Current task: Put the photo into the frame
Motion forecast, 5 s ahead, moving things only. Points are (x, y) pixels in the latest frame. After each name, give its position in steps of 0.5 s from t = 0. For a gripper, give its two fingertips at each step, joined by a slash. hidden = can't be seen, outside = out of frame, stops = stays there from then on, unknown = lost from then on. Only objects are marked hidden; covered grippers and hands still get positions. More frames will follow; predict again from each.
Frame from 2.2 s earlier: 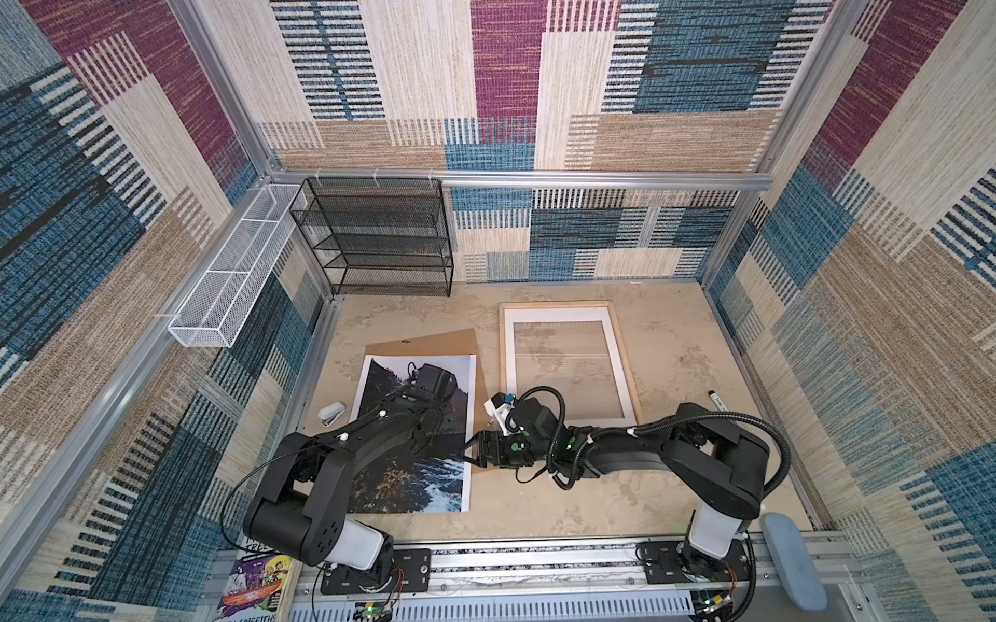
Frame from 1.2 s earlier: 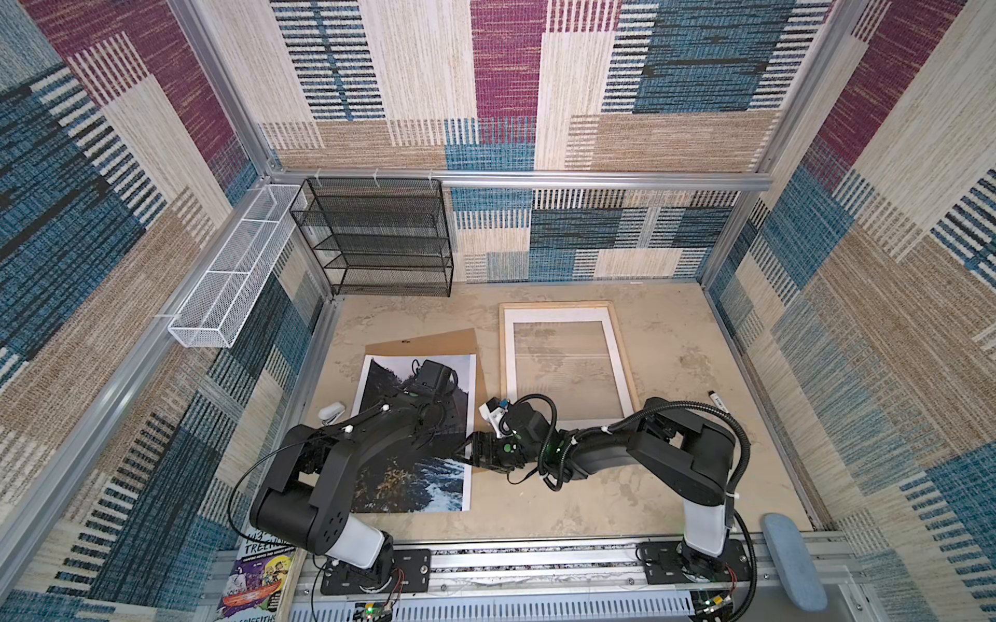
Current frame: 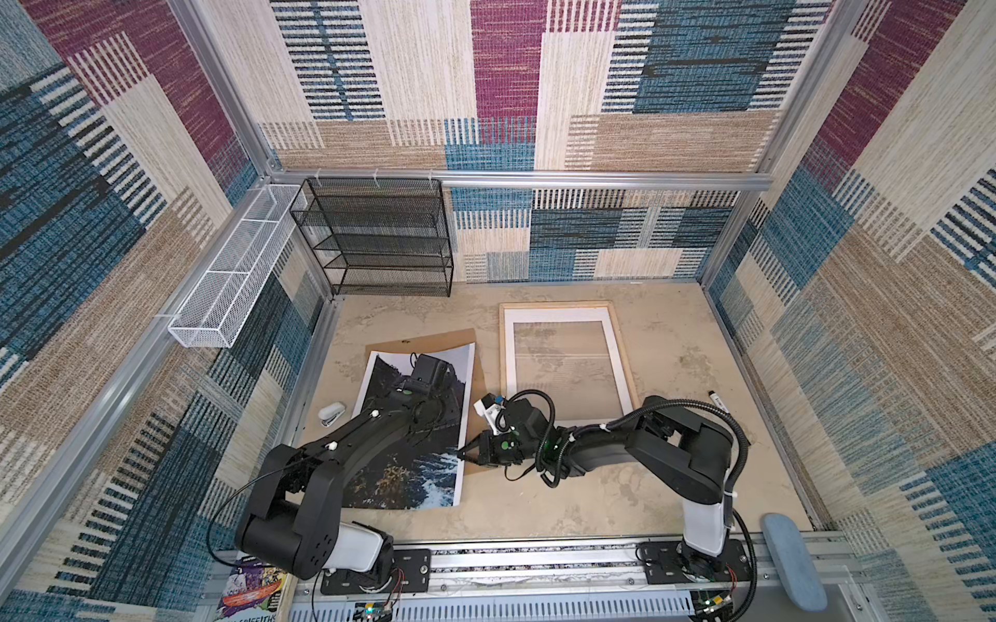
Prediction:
landscape photo with white back: (411, 426) (409, 417) (411, 418) (411, 418) (412, 418) (417, 415) (422, 412) (439, 401) (478, 369) (518, 337) (525, 326)
robot's left gripper: (439, 414)/(454, 409) (449, 378)/(468, 374) (455, 352)/(475, 352) (460, 357)/(476, 359) (463, 359)/(470, 361) (465, 359)/(466, 359) (467, 355)/(468, 355) (485, 333)/(486, 333) (514, 276)/(514, 277) (523, 274)/(524, 274) (515, 268)/(515, 268)
robot's right gripper: (458, 455)/(458, 455) (458, 444)/(458, 444) (460, 446)/(460, 446) (460, 446)/(460, 446) (459, 447)/(460, 446) (459, 447)/(462, 446) (461, 444)/(477, 437) (516, 390)/(541, 381) (545, 362)/(566, 357) (551, 359)/(565, 354) (555, 357)/(563, 348)

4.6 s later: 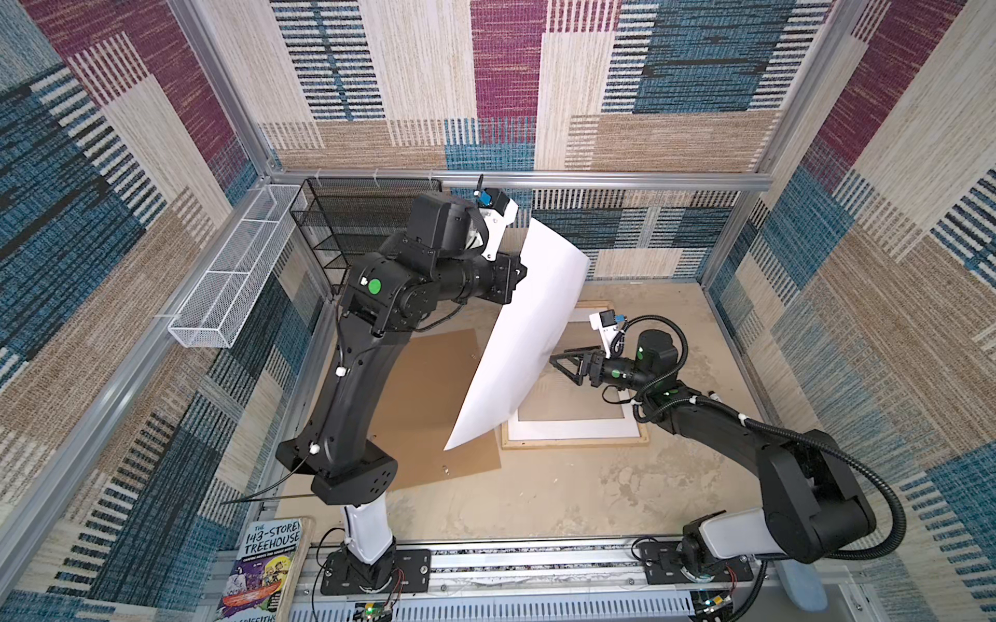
landscape photo with white back: (523, 333) (525, 325) (524, 336) (527, 341) (527, 345) (525, 347) (521, 350) (518, 351) (516, 357) (515, 362) (515, 369)
robot's left gripper: (524, 271)/(525, 271) (513, 268)/(513, 268) (496, 266)/(496, 266) (488, 272)/(489, 272) (482, 275)/(483, 275) (477, 280)/(478, 280) (473, 285)/(473, 285) (471, 289)/(471, 289) (469, 295)/(469, 295) (469, 300)/(469, 300) (478, 303)/(478, 303)
robot's right gripper: (551, 358)/(564, 353) (556, 356)/(563, 347) (560, 358)/(564, 345) (568, 361)/(572, 348) (571, 369)/(577, 356) (573, 370)/(579, 358) (572, 372)/(580, 361) (570, 371)/(578, 363) (564, 367)/(575, 364) stops

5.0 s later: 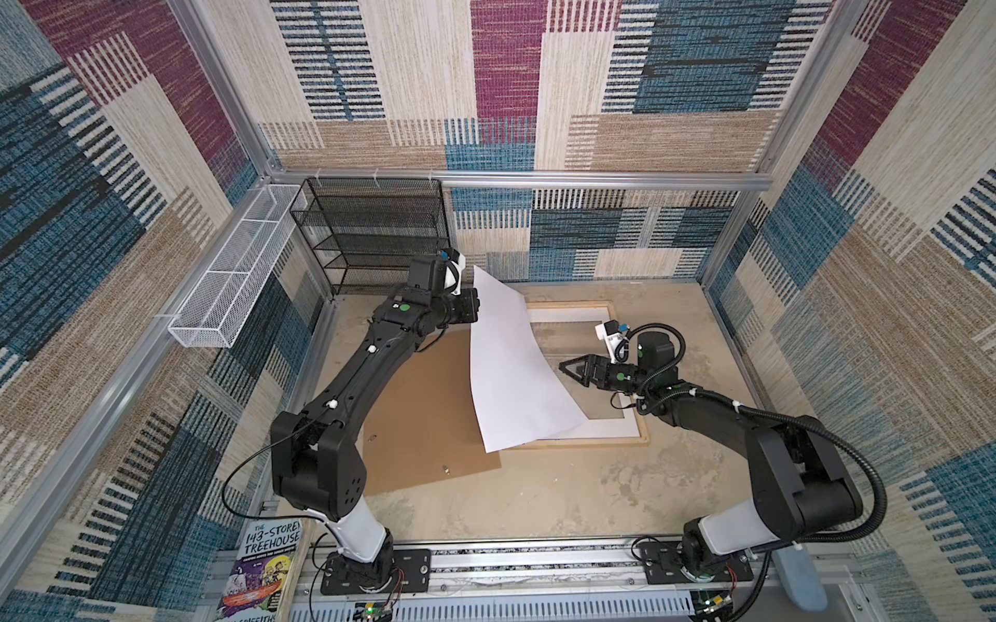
landscape photo with white back: (515, 369) (518, 372) (523, 367) (522, 362) (520, 353) (523, 355) (526, 355) (529, 356) (539, 356) (555, 351) (560, 357)
robot's left gripper: (478, 303)/(478, 303) (488, 311)/(488, 311) (493, 310)/(493, 311) (493, 312)/(494, 312) (488, 308)/(488, 308) (482, 304)/(483, 304) (479, 308)/(487, 309) (479, 319)/(490, 319) (483, 318)/(486, 318) (497, 307)/(498, 307) (501, 309)/(507, 307)
robot's right gripper: (561, 366)/(576, 369) (561, 368)/(576, 368) (558, 368)/(571, 366) (557, 367)/(564, 363) (561, 367)/(564, 365) (566, 356)/(567, 356) (574, 358)/(575, 358) (578, 360)/(579, 360) (585, 361)/(586, 361) (607, 345)/(607, 346) (615, 350)/(615, 350)

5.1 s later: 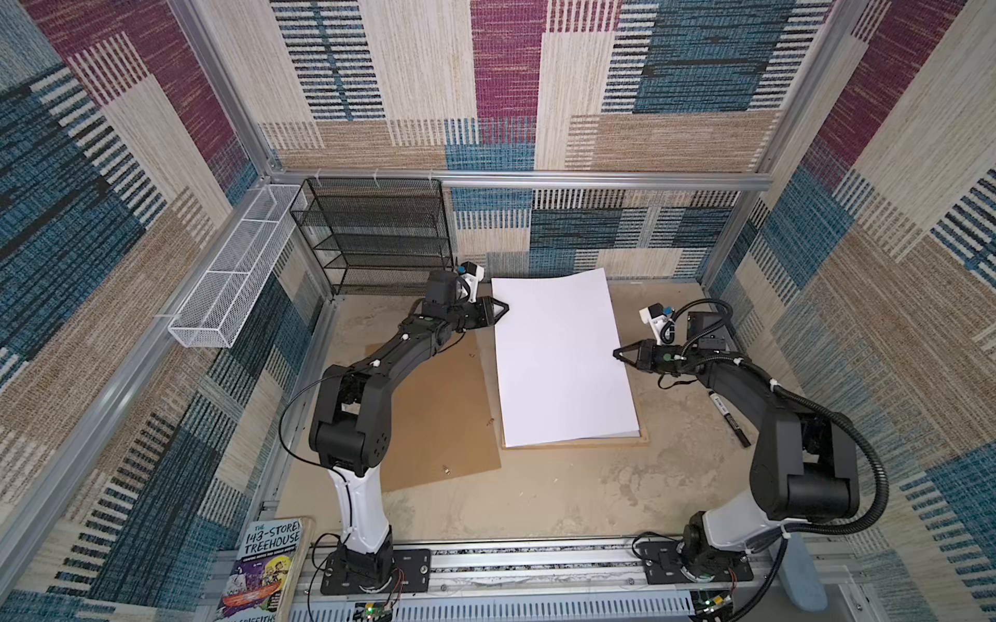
robot's left gripper: (501, 308)/(508, 307) (501, 311)/(511, 309) (495, 315)/(506, 313) (489, 319)/(500, 317) (487, 327)/(498, 325) (484, 327)/(495, 325) (484, 328)/(495, 326) (475, 334)/(487, 332) (461, 357)/(473, 354) (485, 383)/(495, 381) (490, 392)/(500, 390)
robot's right gripper: (615, 352)/(615, 352) (616, 356)/(616, 356) (617, 363)/(618, 363) (615, 362)/(615, 362) (614, 361)/(615, 361) (613, 356)/(614, 356) (611, 357)/(615, 358) (614, 350)/(637, 355) (628, 351)/(651, 357) (629, 362)/(642, 366) (623, 364)/(636, 370)

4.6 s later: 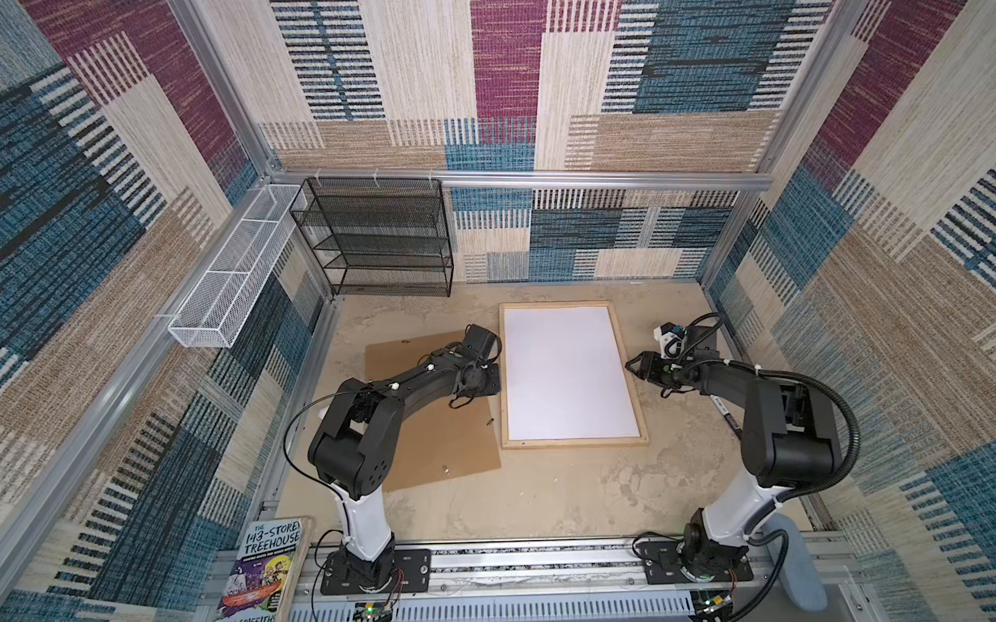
landscape photo with white back: (566, 372) (573, 371) (579, 369) (586, 369) (595, 369) stops
wooden picture frame: (565, 372) (572, 371) (579, 371) (586, 370) (593, 369) stops
brown backing board: (426, 409) (426, 409) (426, 409) (426, 409) (426, 409) (426, 409) (426, 409) (426, 409) (428, 407) (446, 383) (448, 379)
robot's left gripper: (485, 387)/(495, 385) (491, 393)/(501, 392) (502, 396)/(512, 395) (513, 393)/(522, 392) (524, 394)/(534, 393) (501, 385)/(514, 383) (401, 424)/(422, 413) (366, 464)/(387, 442) (381, 467)/(398, 448) (414, 427)/(428, 413) (388, 453)/(409, 435)
robot's right gripper: (627, 365)/(641, 371) (621, 366)/(634, 372) (624, 363)/(638, 369) (634, 361)/(649, 367) (640, 368)/(655, 375) (639, 352)/(654, 358) (555, 357)/(573, 358) (482, 389)/(500, 383) (478, 395)/(501, 389) (483, 394)/(509, 387) (488, 384)/(515, 377)

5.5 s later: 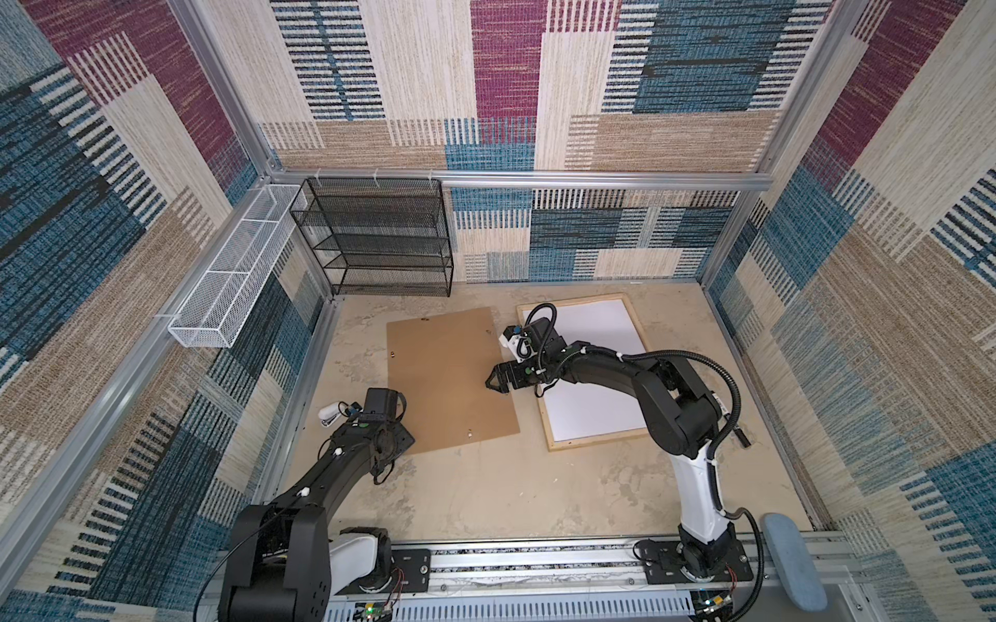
robot's left gripper: (381, 459)/(401, 441) (392, 441)/(410, 427) (399, 444)/(417, 431) (401, 442)/(419, 429) (401, 436)/(420, 423) (402, 410)/(420, 398) (394, 412)/(401, 407) (396, 407)/(398, 406) (395, 406)/(396, 405) (405, 412)/(406, 411) (406, 416)/(409, 414)
robot's right gripper: (487, 385)/(513, 378) (483, 385)/(506, 378) (483, 383)/(506, 377) (484, 384)/(507, 376) (486, 393)/(509, 384) (480, 403)/(501, 394) (478, 411)/(498, 403) (482, 402)/(502, 393) (516, 358)/(536, 351) (505, 389)/(524, 385) (492, 409)/(512, 405)

